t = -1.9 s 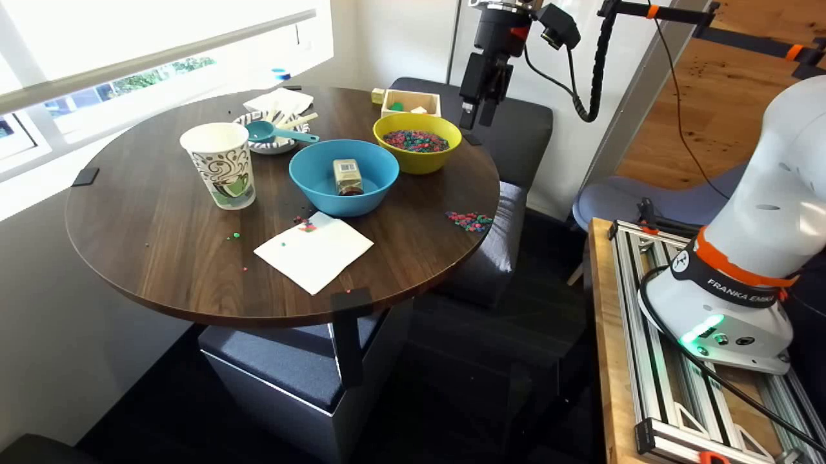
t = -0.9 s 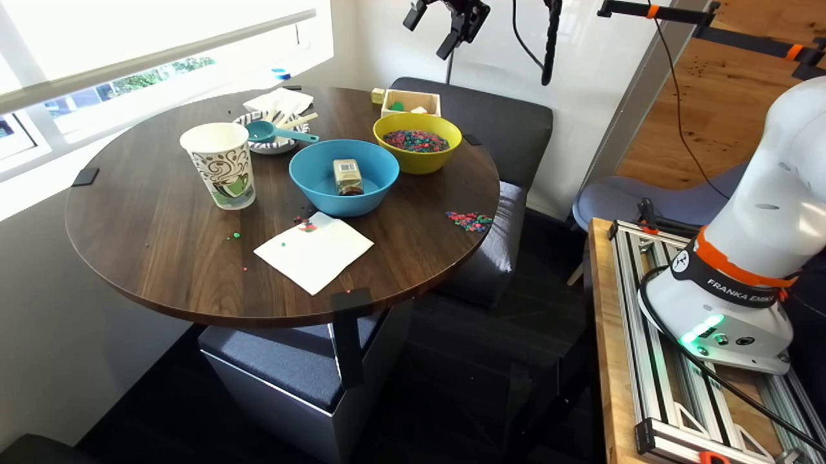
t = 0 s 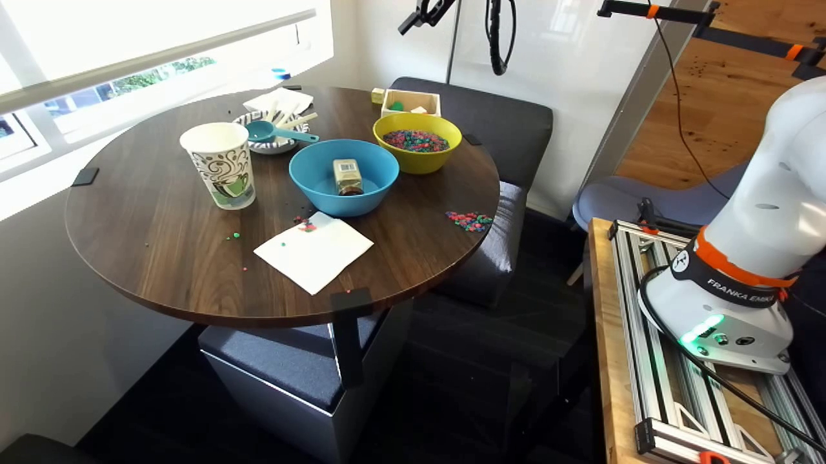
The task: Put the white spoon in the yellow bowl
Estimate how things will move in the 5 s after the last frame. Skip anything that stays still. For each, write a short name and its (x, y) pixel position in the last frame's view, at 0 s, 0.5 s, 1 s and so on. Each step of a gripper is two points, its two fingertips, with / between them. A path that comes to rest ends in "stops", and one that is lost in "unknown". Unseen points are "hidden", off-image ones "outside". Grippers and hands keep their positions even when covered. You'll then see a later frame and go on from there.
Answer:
gripper: (398, 33)/outside (368, 42)/(327, 7) (353, 60)/(312, 26) (360, 71)/(324, 44) (353, 73)/(320, 53) (338, 85)/(307, 74) (344, 102)/(320, 92) (327, 112)/(307, 103) (318, 118)/(298, 110) (318, 129)/(303, 123) (315, 127)/(311, 126)

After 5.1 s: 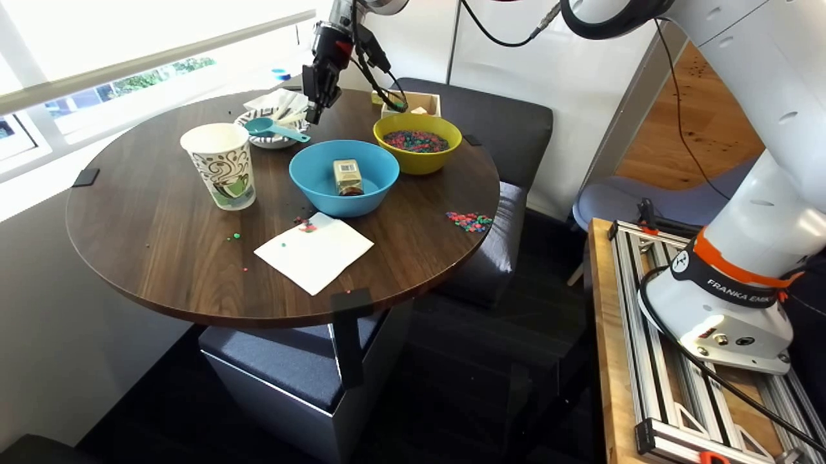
white plastic spoon: (289, 121) (289, 112) (288, 70) (367, 36) (374, 32) (446, 32) (445, 60) (442, 89) (442, 115) (434, 127) (432, 126)
gripper: (314, 125)/(312, 124) (316, 110)/(315, 109) (319, 66)/(318, 66) (406, 22)/(405, 20) (411, 18)/(410, 17) (486, 2)/outside (479, 35)/(478, 34) (474, 55)/(474, 54) (471, 87)/(470, 87) (457, 104)/(457, 104) (464, 102)/(457, 99)

